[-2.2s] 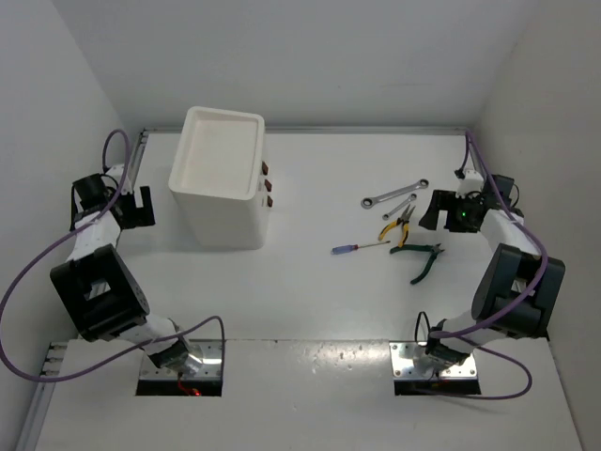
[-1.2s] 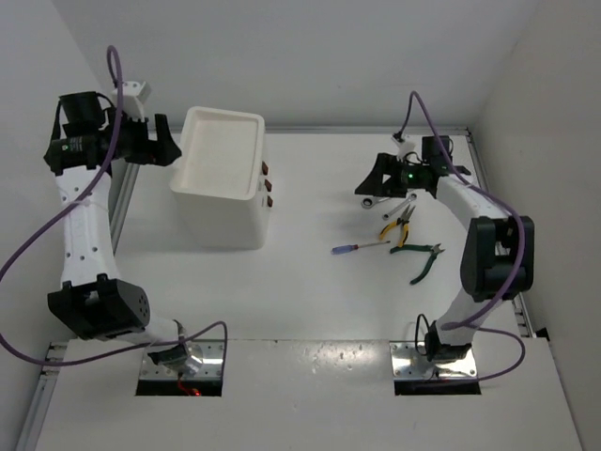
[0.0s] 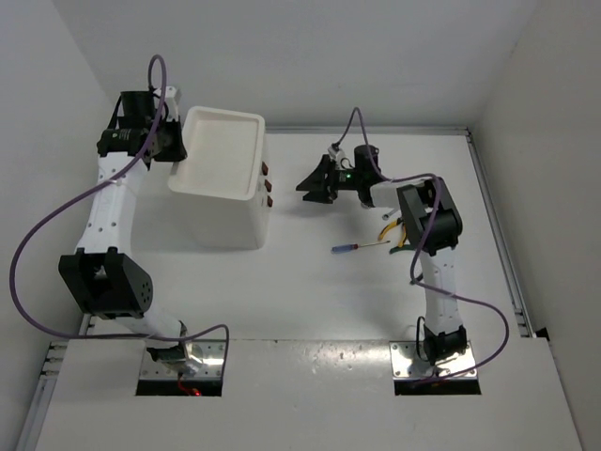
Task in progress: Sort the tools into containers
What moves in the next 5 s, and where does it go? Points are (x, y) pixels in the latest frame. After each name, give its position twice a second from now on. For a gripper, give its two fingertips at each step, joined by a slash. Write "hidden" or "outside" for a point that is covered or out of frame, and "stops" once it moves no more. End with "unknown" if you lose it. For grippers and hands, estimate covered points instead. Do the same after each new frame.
white bottom drawer with brown handle: (239, 202) (239, 202) (239, 202) (239, 202) (239, 202) (246, 202) (266, 201) (280, 201) stops
robot's left gripper: (184, 153)/(186, 153) (184, 153)/(187, 153) (184, 153)/(187, 153) (184, 153)/(187, 153) (184, 153)/(188, 153) (184, 152)/(187, 152) (185, 152)/(188, 152) (186, 151)/(189, 151) (187, 150)/(191, 150) (181, 141)/(212, 141) (153, 120)/(190, 118)
robot's right gripper: (296, 189)/(302, 199) (286, 194)/(289, 206) (271, 200)/(274, 212) (268, 199)/(271, 207) (270, 200)/(270, 202) (278, 200)/(278, 201) (303, 198)/(303, 199) (324, 198)/(324, 198) (333, 192)/(337, 202) (371, 178)/(382, 185) (409, 239)/(420, 247)

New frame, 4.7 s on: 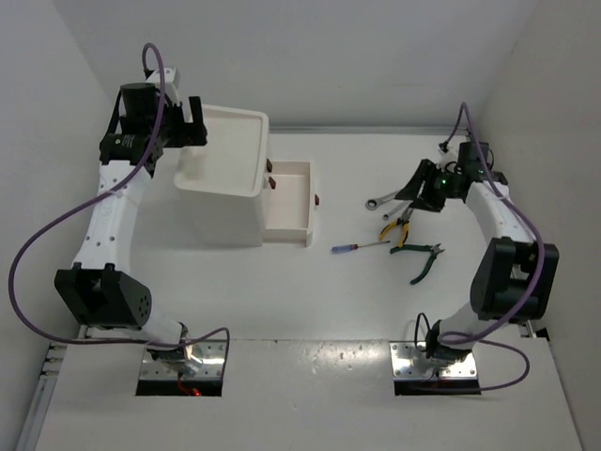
green-handled cutting pliers: (420, 258) (420, 258) (420, 258) (420, 258) (420, 258) (416, 257) (412, 214) (349, 175) (311, 166) (299, 178) (289, 178)
robot's left gripper: (171, 130)/(206, 130) (141, 120)/(180, 116) (138, 129)/(177, 123) (139, 131)/(177, 125) (140, 132)/(178, 127) (141, 134)/(179, 129) (148, 143)/(184, 138) (149, 145)/(185, 139) (152, 148)/(188, 142) (155, 152)/(190, 146) (156, 155)/(191, 149)
robot's right gripper: (396, 198)/(409, 205) (417, 256)/(428, 263) (423, 272)/(432, 277) (423, 274)/(432, 279) (414, 274)/(423, 278) (421, 279)/(422, 280) (425, 242)/(426, 243) (366, 181)/(368, 181) (328, 178)/(330, 178) (318, 190)/(319, 190) (304, 191)/(305, 191)

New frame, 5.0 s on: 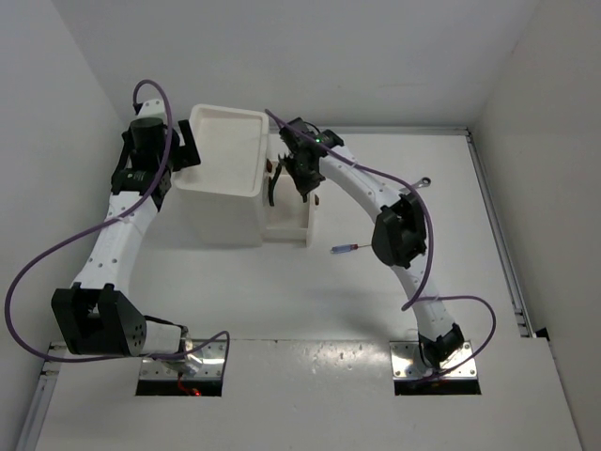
white three-drawer cabinet: (226, 175) (226, 175) (226, 175) (226, 175) (227, 175) (229, 173) (229, 172) (235, 171) (239, 175) (243, 177) (246, 178)
white bottom drawer with brown handle: (284, 201) (284, 201) (284, 201) (284, 201) (284, 201) (285, 198) (275, 197) (253, 197) (252, 200) (256, 202) (259, 203)
white middle drawer with brown handle: (237, 183) (237, 183) (237, 183) (237, 183) (237, 183) (239, 181) (239, 180) (245, 179) (249, 183) (253, 185) (255, 186)
white top drawer with brown handle: (230, 164) (230, 164) (230, 164) (230, 164) (230, 164) (234, 162) (234, 161) (240, 161) (244, 165) (248, 167) (250, 167)
green-handled cutting pliers: (288, 179) (286, 185) (279, 204) (279, 204) (279, 203) (280, 200) (270, 199) hidden hidden hidden hidden
robot's left gripper: (156, 155)/(191, 149) (158, 159)/(192, 152) (160, 160)/(193, 153) (163, 159)/(197, 153) (188, 155)/(192, 155) (189, 155)/(194, 155) (193, 155)/(197, 155) (201, 151)/(205, 152) (202, 157)/(206, 157) (208, 156)/(230, 159) (211, 154)/(223, 156)
robot's right gripper: (304, 192)/(305, 191) (302, 199)/(303, 199) (300, 204)/(303, 203) (296, 183)/(312, 180) (344, 188)/(358, 188) (323, 214)/(336, 215) (307, 203)/(319, 202) (278, 211)/(290, 206) (282, 207)/(295, 209) (305, 188)/(311, 194) (307, 202)/(310, 193)

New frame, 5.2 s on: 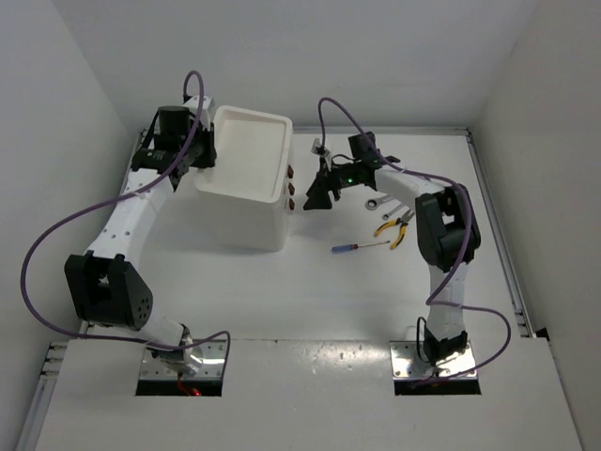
white middle drawer with brown handle: (255, 186) (257, 186) (257, 186) (257, 186) (271, 187) (289, 189) (299, 191) stops
robot's left gripper: (213, 154)/(218, 155) (215, 152)/(220, 153) (215, 152)/(220, 153) (216, 152)/(220, 152) (216, 151)/(220, 152) (214, 151)/(218, 152) (214, 151)/(218, 151) (208, 149)/(231, 152) (191, 115)/(227, 121) (182, 141)/(218, 144) (179, 155)/(215, 157)
robot's right gripper: (304, 206)/(307, 195) (300, 193)/(303, 178) (291, 202)/(292, 187) (290, 190)/(291, 189) (304, 192)/(304, 191) (327, 195)/(328, 194) (333, 205)/(337, 190) (340, 196)/(347, 177) (372, 188)/(391, 178) (391, 212)/(403, 215) (398, 239)/(407, 244)

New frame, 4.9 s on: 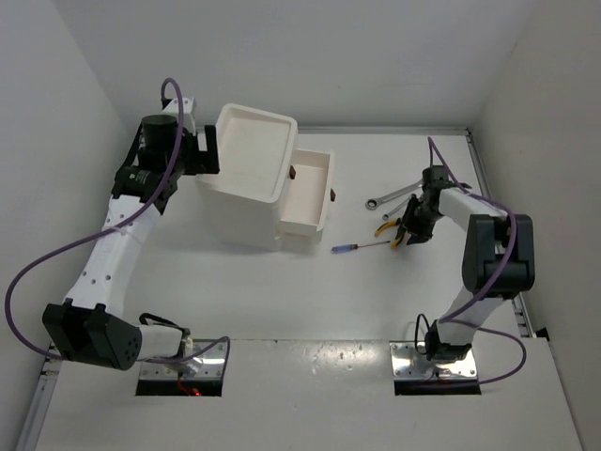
white middle drawer with brown handle: (299, 191) (299, 191) (299, 191) (299, 191) (299, 191) (299, 191) (299, 191) (299, 191) (298, 191) (290, 190) (273, 188)
yellow-handled needle-nose pliers: (397, 227) (398, 227) (396, 213) (353, 165) (314, 177) (302, 201) (302, 201) (302, 201) (301, 201) (295, 201) hidden
robot's left gripper: (179, 153)/(215, 155) (177, 156)/(213, 157) (177, 157)/(212, 157) (177, 157)/(212, 157) (177, 163)/(212, 162) (178, 164)/(212, 164) (191, 136)/(225, 142) (201, 147)/(226, 151) (210, 150)/(214, 150) stops
robot's right gripper: (397, 238)/(407, 243) (398, 242)/(405, 246) (407, 233)/(409, 233) (350, 179)/(351, 179) (326, 190)/(327, 191) (301, 181)/(319, 183) (351, 214)/(363, 196) (347, 215)/(353, 185) (331, 209)/(335, 179) (321, 204)/(327, 178) (307, 200)/(311, 173)

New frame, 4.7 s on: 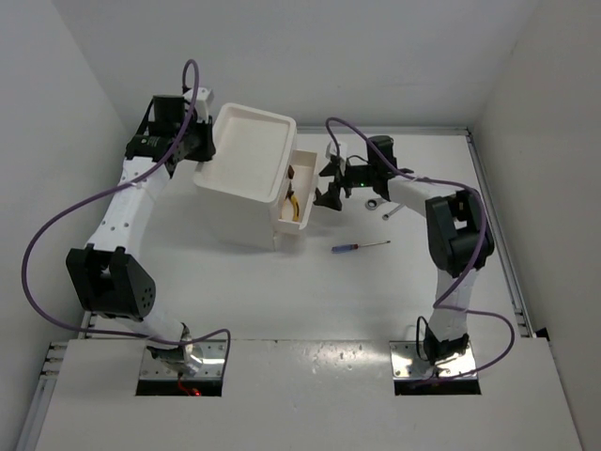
white middle drawer with brown handle: (283, 190) (268, 187) (258, 185) stops
robot's left gripper: (210, 149)/(215, 150) (212, 149)/(216, 150) (211, 149)/(216, 150) (209, 152)/(224, 155) (209, 147)/(228, 150) (209, 148)/(228, 152) (210, 151)/(225, 154) (211, 153)/(225, 155) (212, 152)/(225, 155) (213, 152)/(217, 153) (212, 152)/(216, 152)
robot's right gripper: (313, 202)/(318, 176) (300, 199)/(305, 172) (286, 196)/(292, 170) (303, 197)/(309, 170) (338, 187)/(349, 174) (318, 165)/(318, 172) (303, 164)/(300, 175) (294, 166)/(292, 178) (292, 164)/(290, 175) (289, 169)/(289, 171) (299, 171)/(299, 171)

